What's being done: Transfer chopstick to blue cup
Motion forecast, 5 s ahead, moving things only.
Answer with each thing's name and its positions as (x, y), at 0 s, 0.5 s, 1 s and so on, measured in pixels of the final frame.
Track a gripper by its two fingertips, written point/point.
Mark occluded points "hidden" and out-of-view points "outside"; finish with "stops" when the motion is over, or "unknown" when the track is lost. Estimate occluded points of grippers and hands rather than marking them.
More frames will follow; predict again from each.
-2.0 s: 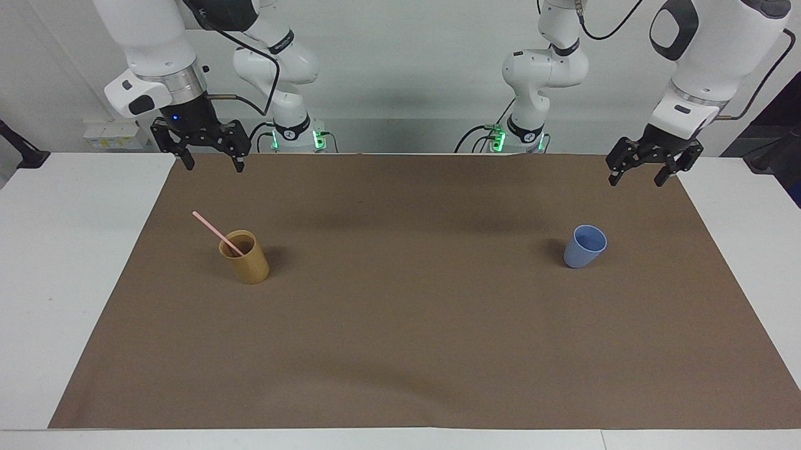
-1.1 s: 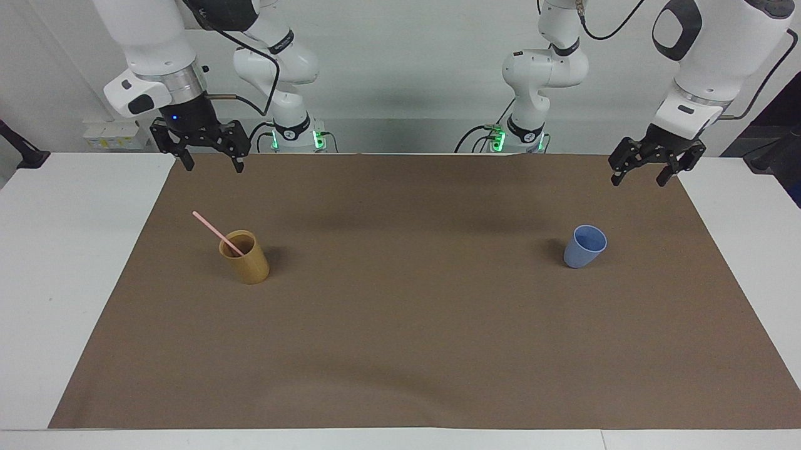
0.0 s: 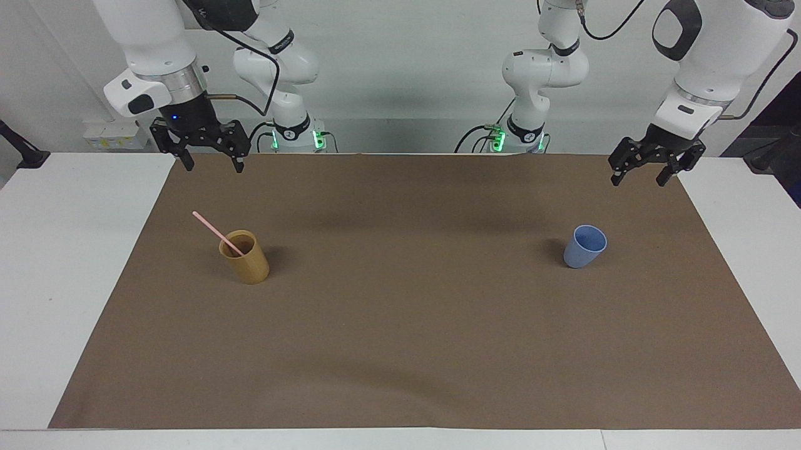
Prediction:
robot's left gripper: (617, 183)/(659, 182) (617, 183)/(659, 182) (617, 183)/(659, 182) (617, 183)/(659, 182) (617, 183)/(659, 182) (617, 183)/(659, 182) (617, 183)/(659, 182) (617, 183)/(659, 182) (617, 181)/(658, 180) (597, 219)/(633, 218) (588, 232)/(621, 232)
robot's right gripper: (192, 167)/(238, 169) (192, 167)/(238, 169) (191, 167)/(238, 169) (191, 167)/(237, 169) (191, 167)/(237, 169) (191, 167)/(237, 169) (190, 167)/(236, 169) (175, 171)/(222, 172) (171, 185)/(215, 184) (178, 204)/(217, 200) (177, 206)/(215, 201)

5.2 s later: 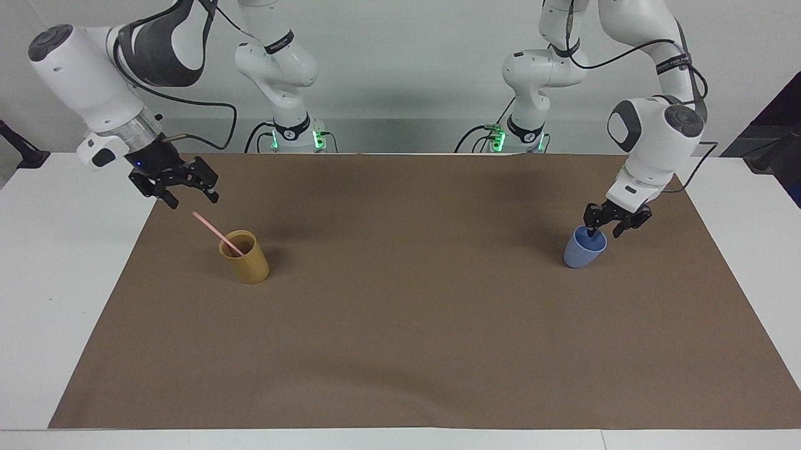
blue cup: (584, 246) (581, 243) (551, 241) (463, 226) (452, 227) stops
robot's left gripper: (591, 234)/(616, 234) (601, 237)/(603, 238) (568, 238)/(569, 238) (472, 219)/(474, 219) (466, 226)/(468, 226) (461, 228)/(467, 227) (447, 225)/(480, 224) (519, 193)/(557, 194) (594, 180)/(635, 181) (603, 174)/(647, 175) (603, 168)/(645, 169)
robot's right gripper: (177, 206)/(215, 200) (177, 206)/(215, 200) (176, 206)/(214, 200) (176, 206)/(214, 200) (180, 207)/(217, 202) (179, 208)/(215, 204) (182, 207)/(216, 204) (185, 209)/(208, 208) (187, 210)/(207, 208) (192, 210)/(211, 209) (196, 211)/(212, 210)

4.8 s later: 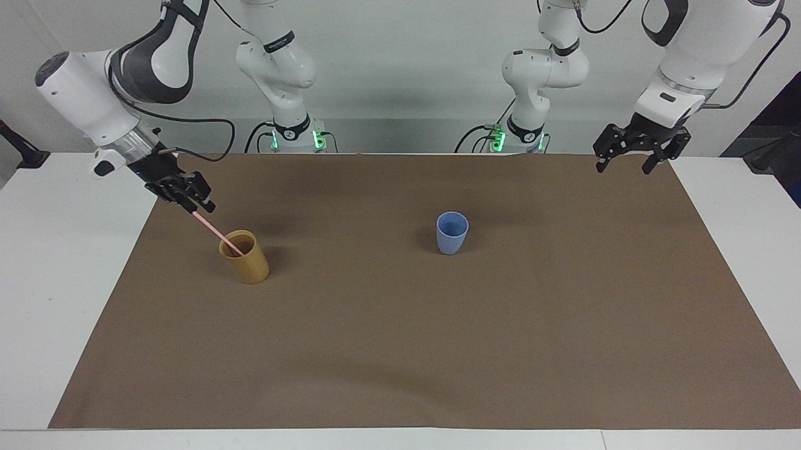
robot's right gripper: (195, 211)/(212, 210) (197, 211)/(211, 210) (193, 214)/(207, 213) (194, 215)/(207, 214) (198, 215)/(207, 215) (203, 216)/(207, 216) (206, 216)/(206, 216) (196, 204)/(196, 204) (188, 200)/(196, 200) (195, 207)/(212, 207) (202, 210)/(218, 210)

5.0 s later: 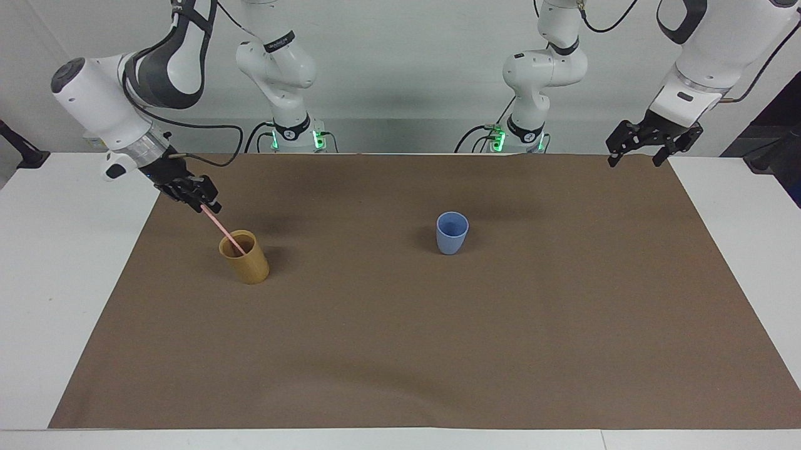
pink chopstick: (230, 238) (231, 237) (231, 237) (232, 237) (230, 239) (229, 240) (226, 232) (220, 209) (232, 193) (280, 177) (349, 170)
robot's right gripper: (202, 210)/(218, 210) (209, 211)/(217, 212) (208, 213)/(215, 213) (210, 213)/(217, 213) (214, 212)/(217, 212) (214, 212)/(217, 212) (209, 205)/(212, 205) (197, 169)/(200, 169) (208, 153)/(211, 153) (263, 137)/(267, 137) (334, 127)/(338, 128)

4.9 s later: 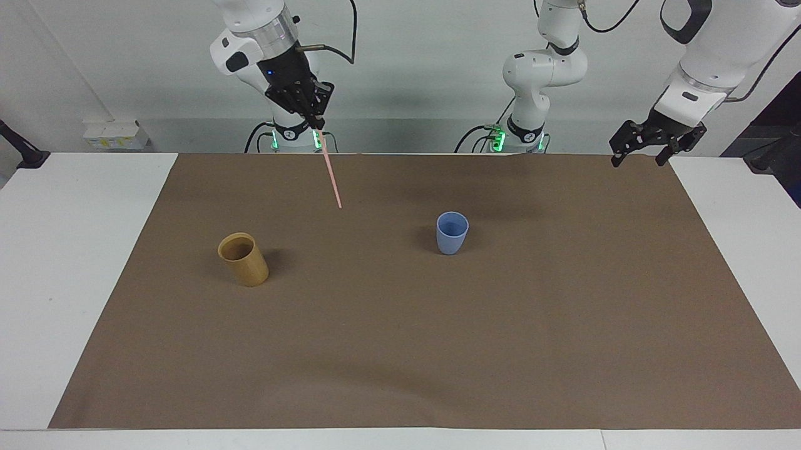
pink chopstick: (330, 169) (401, 175) (446, 183) (452, 197) (452, 208) (452, 216) (453, 217) (448, 214) stops
robot's right gripper: (318, 126)/(322, 126) (393, 135)/(397, 136) (444, 144)/(447, 145) (451, 161)/(454, 162) (449, 175)/(453, 176) (453, 188)/(456, 189) (452, 192)/(456, 193) (443, 189)/(464, 197) (433, 186)/(466, 199) (388, 170)/(426, 180) (284, 154)/(327, 159)

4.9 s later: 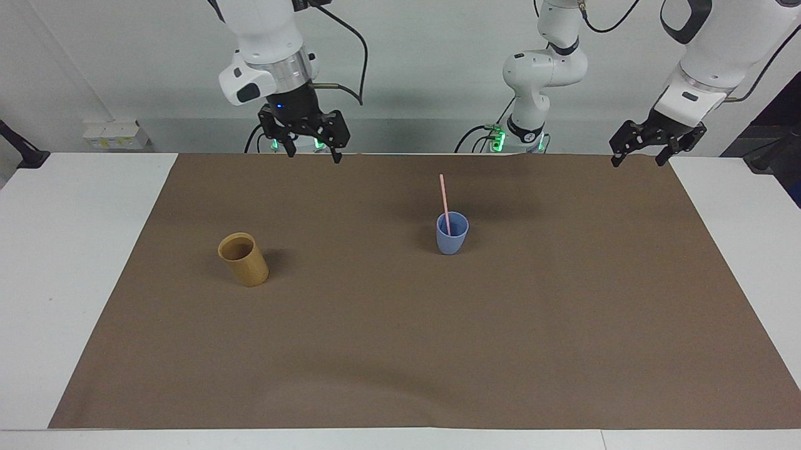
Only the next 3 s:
robot's right gripper: (294, 155)/(336, 160) (262, 157)/(308, 160) (230, 155)/(277, 156) (205, 140)/(253, 142) (199, 151)/(247, 154) (208, 157)/(255, 160) (212, 152)/(258, 154)

